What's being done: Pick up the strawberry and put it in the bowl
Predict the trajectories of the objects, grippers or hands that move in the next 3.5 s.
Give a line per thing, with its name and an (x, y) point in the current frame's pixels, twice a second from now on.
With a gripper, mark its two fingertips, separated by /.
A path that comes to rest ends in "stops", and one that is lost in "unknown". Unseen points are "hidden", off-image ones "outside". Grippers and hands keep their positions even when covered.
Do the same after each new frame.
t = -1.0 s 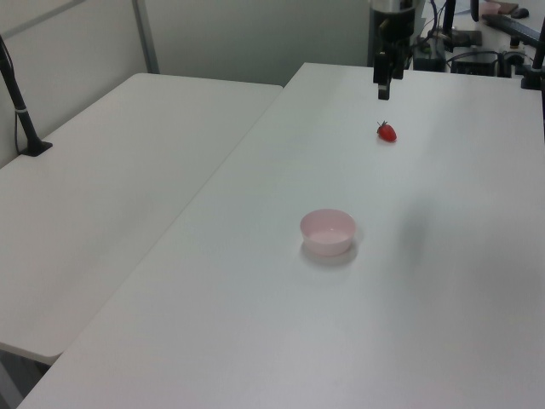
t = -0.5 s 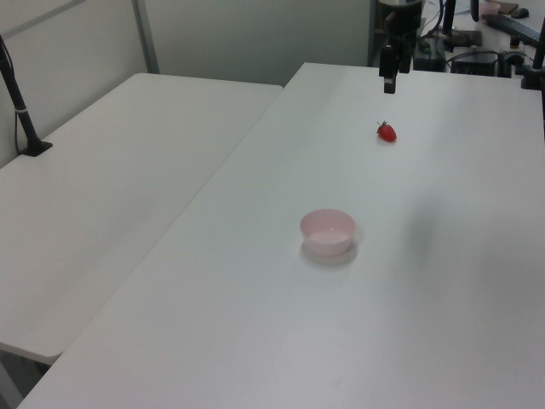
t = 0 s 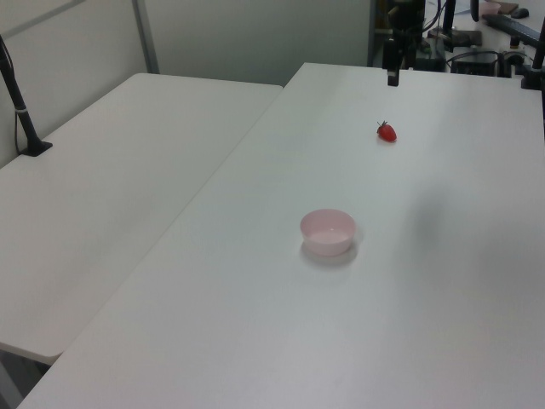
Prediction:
red strawberry: (387, 133) (387, 133) (387, 133) (386, 134) (381, 133) (350, 153) (335, 202) (329, 233)
gripper: (408, 68)/(393, 86) (406, 81)/(385, 95) (395, 110)/(374, 119) (391, 128)/(377, 135) (385, 129)/(375, 135) (352, 143)/(341, 151) (334, 199)/(323, 209) (344, 187)/(321, 210)

